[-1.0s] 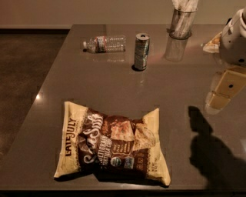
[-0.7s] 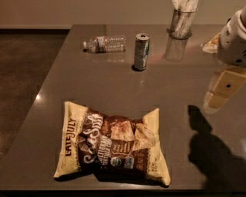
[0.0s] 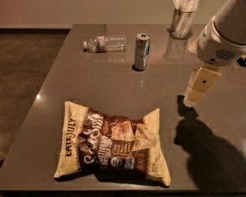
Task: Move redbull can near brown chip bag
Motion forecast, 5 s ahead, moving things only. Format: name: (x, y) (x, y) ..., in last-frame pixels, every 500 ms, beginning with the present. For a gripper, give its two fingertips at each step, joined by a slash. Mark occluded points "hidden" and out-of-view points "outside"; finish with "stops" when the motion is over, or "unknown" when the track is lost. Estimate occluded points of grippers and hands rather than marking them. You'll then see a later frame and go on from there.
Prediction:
Red Bull can: (141, 52) (141, 52) (141, 52) (141, 52) (141, 52) (141, 52) (141, 52) (141, 52) (138, 53) (133, 61) (126, 75)
robot gripper: (188, 104)/(189, 49) (175, 92)/(182, 45) (166, 75)/(177, 40) (156, 64)/(167, 36) (145, 58)/(158, 35) (138, 57)/(151, 35) (135, 54)/(145, 37) (134, 51)/(140, 39) (133, 50)/(135, 42) (129, 59)/(130, 50) (123, 73)/(124, 60)

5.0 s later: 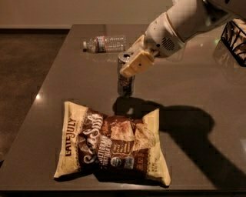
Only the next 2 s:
Red Bull can: (126, 75) (126, 87) (126, 95) (127, 100) (127, 102)
robot gripper: (123, 73)/(124, 60) (123, 86)/(123, 71) (124, 95)/(123, 79) (125, 100)/(123, 83) (126, 104)/(124, 86)

